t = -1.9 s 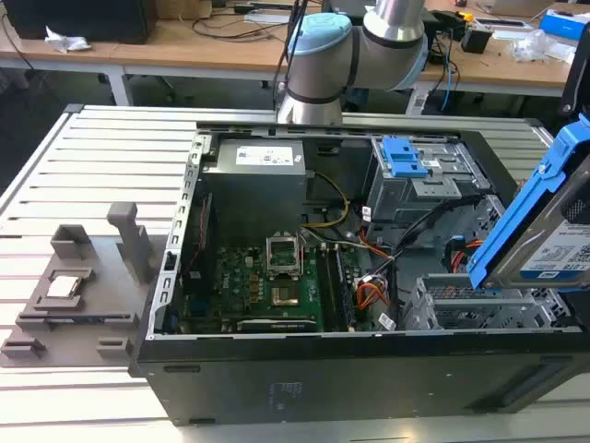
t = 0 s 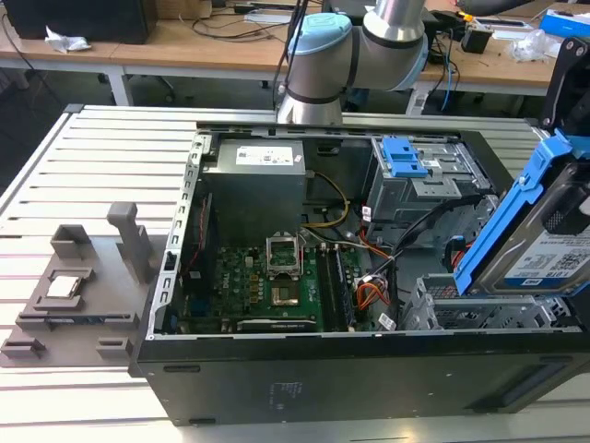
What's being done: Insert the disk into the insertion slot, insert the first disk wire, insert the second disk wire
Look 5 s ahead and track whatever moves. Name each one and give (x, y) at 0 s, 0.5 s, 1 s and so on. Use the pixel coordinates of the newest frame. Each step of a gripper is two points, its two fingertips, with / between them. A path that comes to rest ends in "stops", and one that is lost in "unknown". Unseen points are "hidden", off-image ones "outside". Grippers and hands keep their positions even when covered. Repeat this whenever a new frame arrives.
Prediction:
hard disk in blue caddy: (560, 223) (557, 226) (555, 229) (553, 232) (552, 234) (550, 237) (547, 238) (543, 237) (535, 233) (530, 230) (528, 232)
gripper: (542, 196)/(561, 222) (539, 200)/(558, 225) (537, 202)/(556, 228) (535, 205)/(553, 231) (533, 207)/(552, 233) (531, 210)/(549, 236) (529, 213)/(547, 239) (525, 212)/(541, 237) (515, 205)/(530, 229) (510, 207)/(525, 231) (508, 209)/(523, 233)

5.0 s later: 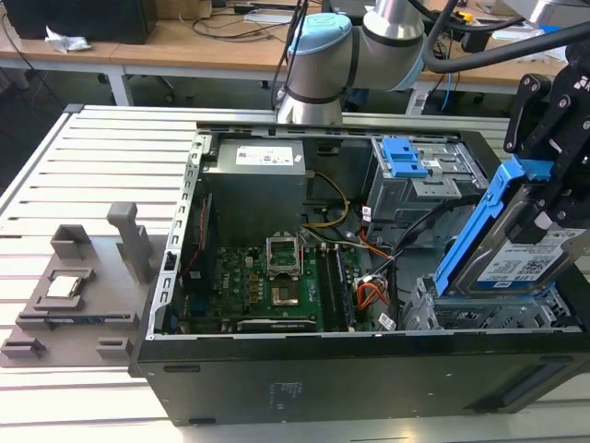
hard disk in blue caddy: (528, 232) (526, 233) (524, 235) (521, 236) (518, 237) (515, 238) (512, 239) (507, 245) (503, 250) (501, 253) (498, 256)
gripper: (508, 209)/(523, 233) (507, 211)/(521, 234) (503, 212)/(518, 235) (500, 212)/(514, 235) (499, 209)/(513, 231) (496, 213)/(510, 235) (494, 216)/(507, 239) (491, 221)/(504, 243) (487, 227)/(500, 249) (485, 230)/(498, 252) (484, 232)/(496, 254)

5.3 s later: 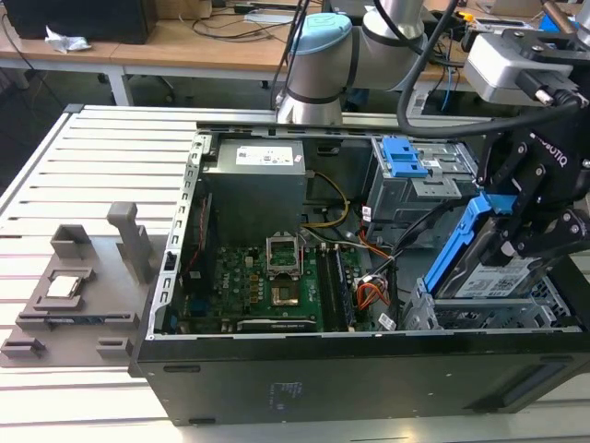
hard disk in blue caddy: (497, 258) (494, 262) (490, 267) (481, 282) (472, 297) (463, 313) (457, 322) stops
gripper: (483, 234)/(495, 256) (480, 239)/(491, 261) (478, 241)/(490, 263) (477, 237)/(492, 266) (477, 238)/(491, 265) (483, 252)/(484, 252) (483, 252)/(484, 253) (483, 252)/(484, 253) (485, 253)/(486, 254) (512, 251)/(513, 252) (533, 248)/(534, 249)

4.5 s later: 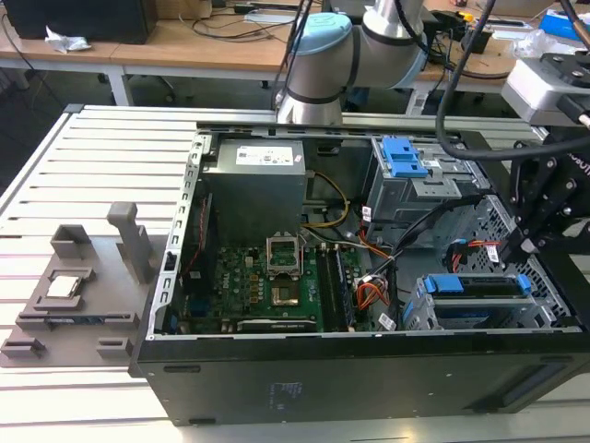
gripper: (512, 251)/(513, 252) (533, 248)/(534, 249) (523, 240)/(524, 241) (521, 241)/(521, 241) (519, 237)/(519, 238) (519, 236)/(519, 236) (513, 230)/(525, 243) (509, 229)/(525, 247) (505, 231)/(522, 248) stops

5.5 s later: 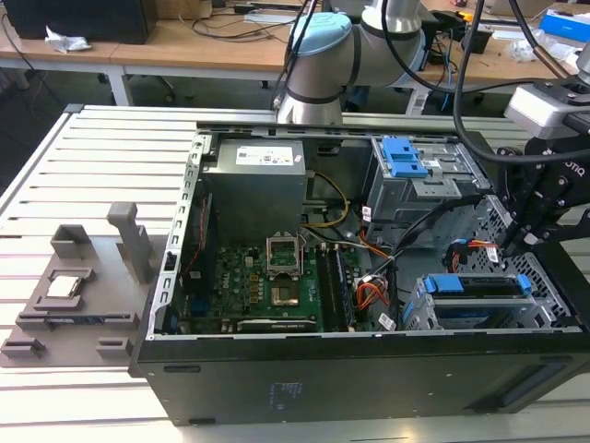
red and orange disk power cable: (485, 246) (484, 249) (484, 252) (483, 256) (483, 256) (483, 257) (482, 257) (481, 258) stops
gripper: (512, 241)/(516, 246) (512, 241)/(516, 246) (505, 247)/(510, 251) (511, 259)/(515, 264) (511, 260)/(516, 265) (511, 260)/(516, 265) (509, 260)/(513, 265) (504, 253)/(507, 258) (502, 256)/(506, 261) (499, 263)/(502, 268) (500, 265)/(503, 270)

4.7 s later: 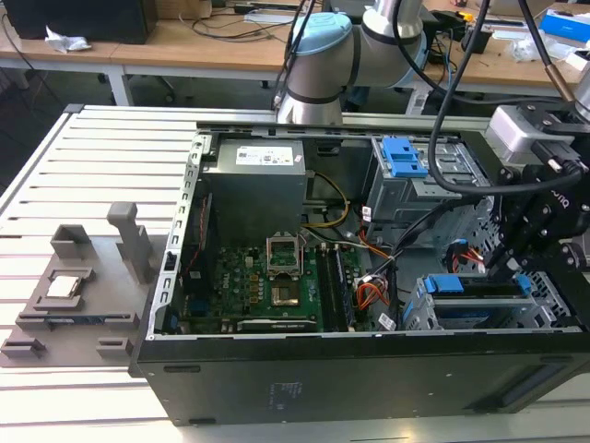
gripper: (499, 263)/(502, 269) (500, 265)/(503, 270) (499, 265)/(502, 271) (497, 268)/(500, 273) (494, 270)/(497, 275) (493, 270)/(496, 275) (495, 264)/(501, 274) (505, 255)/(508, 260) (511, 250)/(511, 250) stops

